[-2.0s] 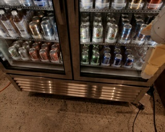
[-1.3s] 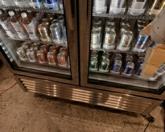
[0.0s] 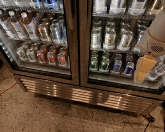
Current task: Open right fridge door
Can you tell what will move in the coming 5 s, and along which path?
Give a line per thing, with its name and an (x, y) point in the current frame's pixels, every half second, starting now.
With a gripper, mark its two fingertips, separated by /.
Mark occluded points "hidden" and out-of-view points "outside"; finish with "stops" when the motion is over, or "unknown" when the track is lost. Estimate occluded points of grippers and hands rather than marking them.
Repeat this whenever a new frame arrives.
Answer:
gripper: (135, 46)/(137, 82) (135, 46)/(143, 81) (134, 45)/(147, 79) (132, 44)/(145, 77) (123, 46)/(135, 78) (117, 47)/(129, 81) (118, 50)/(137, 83) (116, 51)/(132, 82) (117, 51)/(127, 83) (119, 51)/(124, 84) (117, 53)/(126, 85)

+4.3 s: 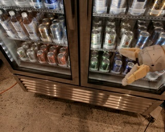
gripper: (119, 51)/(124, 84) (117, 52)/(125, 84) (117, 53)/(126, 85) (111, 55)/(129, 85) (108, 55)/(130, 84) (108, 54)/(130, 82) (108, 44)/(132, 79) (108, 44)/(128, 80) (108, 43)/(125, 79) (108, 41)/(121, 77) (105, 33)/(114, 75)

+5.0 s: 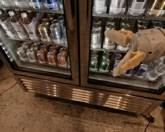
steel-framed glass fridge door: (123, 47) (130, 52) (129, 54) (129, 54) (129, 54) (129, 54) (129, 54) (129, 54) (129, 54) (138, 58) (138, 58)
gripper: (105, 33)/(114, 75) (105, 33)/(114, 75) (105, 34)/(114, 75) (106, 27)/(115, 67) (109, 7)/(116, 44) (109, 18)/(115, 53) (109, 29)/(115, 61) (109, 31)/(115, 62) (110, 16)/(115, 50) (116, 14)/(114, 48) (116, 14)/(110, 45)

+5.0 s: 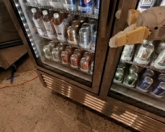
steel-framed glass fridge door: (138, 58) (137, 58) (134, 59) (125, 54) (107, 51) (86, 47) (78, 46) (78, 47) (79, 47) (64, 47) (47, 48)
gripper: (116, 14)/(110, 45) (114, 15)/(106, 35) (109, 17)/(106, 28) (105, 24)/(104, 28) (104, 26)/(104, 28) (104, 26)/(103, 28) (104, 38)/(104, 40) (106, 58)/(106, 60) (107, 75)/(107, 78) stops

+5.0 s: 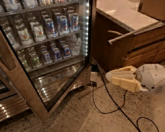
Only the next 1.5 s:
steel-framed glass fridge door: (47, 48) (51, 49) (77, 46) (102, 43)

